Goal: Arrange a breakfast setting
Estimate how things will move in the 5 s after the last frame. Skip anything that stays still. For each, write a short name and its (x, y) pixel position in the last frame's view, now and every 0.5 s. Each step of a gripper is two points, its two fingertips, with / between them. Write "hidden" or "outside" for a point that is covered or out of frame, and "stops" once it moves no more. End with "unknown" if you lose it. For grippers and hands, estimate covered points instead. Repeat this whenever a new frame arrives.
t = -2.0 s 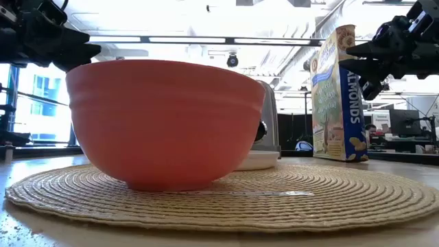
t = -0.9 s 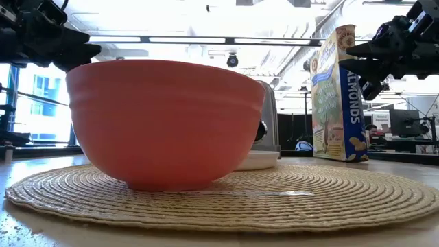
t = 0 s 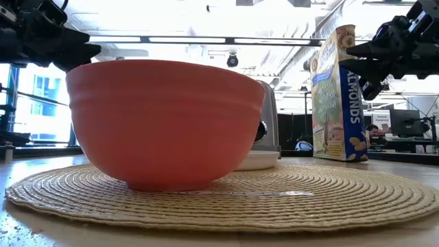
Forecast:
robot's left gripper: (102, 50)/(93, 42) (102, 50)/(93, 42) (102, 50)/(93, 42) (109, 52)/(102, 44) (117, 29)/(114, 24) (135, 8)/(137, 5) (165, 11)/(169, 8) (191, 30)/(197, 27) (202, 59)/(211, 54) (200, 75)/(212, 69) (200, 83)/(213, 76)

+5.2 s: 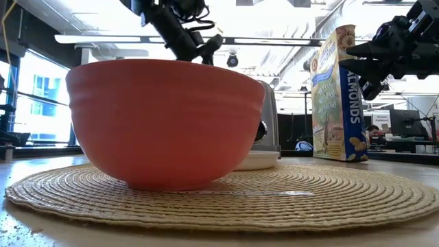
brown bagel: hidden hidden hidden hidden (202, 67) (204, 48) (207, 25) (204, 42) (198, 73) hidden hidden
robot's left gripper: (202, 85)/(215, 79) (203, 89)/(213, 85) (206, 90)/(208, 89) (207, 81)/(207, 81) (206, 60)/(206, 60) (207, 29)/(207, 29) outside (207, 20)/(207, 20) (206, 63)/(206, 63) (211, 103)/(211, 104) (212, 118)/(212, 119)

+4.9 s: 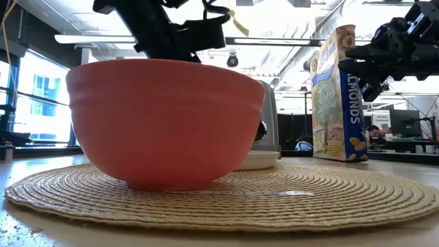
robot's left gripper: (213, 116)/(213, 117) (211, 123)/(211, 124) (210, 124)/(210, 127) (221, 73)/(223, 69) (232, 11)/(235, 2) outside outside outside outside outside outside
robot's right gripper: (345, 56)/(340, 66) (345, 56)/(340, 66) (345, 56)/(340, 66) (345, 56)/(340, 66) (345, 56)/(340, 66) (344, 57)/(339, 67) (337, 57)/(335, 68) outside outside outside outside

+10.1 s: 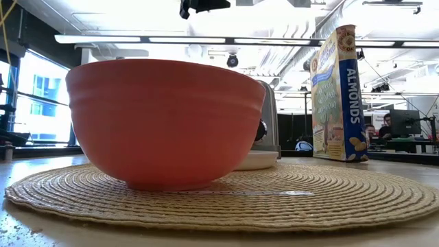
spoon with wooden handle: hidden hidden hidden (338, 3) hidden hidden hidden (364, 71) (388, 91) (383, 94) (374, 162)
robot's left gripper: (230, 4)/outside outside outside outside outside outside outside outside outside outside outside
robot's right gripper: outside outside outside outside outside outside outside (289, 33)/(289, 33) (293, 57)/(293, 57) (291, 79)/(291, 79) (281, 114)/(281, 114)

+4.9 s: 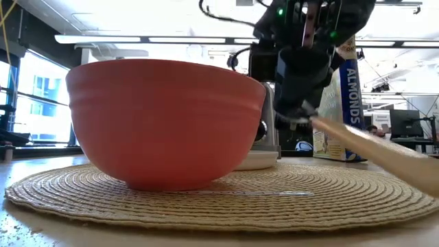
spoon with wooden handle: (376, 150) (368, 193) (365, 199) stops
robot's right gripper: (283, 103)/(283, 103) (284, 131)/(284, 131) (283, 143)/(283, 143) (280, 136)/(280, 136) (268, 63)/(268, 63) (268, 7)/(268, 7) (308, 20)/(308, 20) (356, 35)/(357, 37) (368, 35)/(376, 55) (397, 54)/(411, 77) (359, 89)/(377, 99)

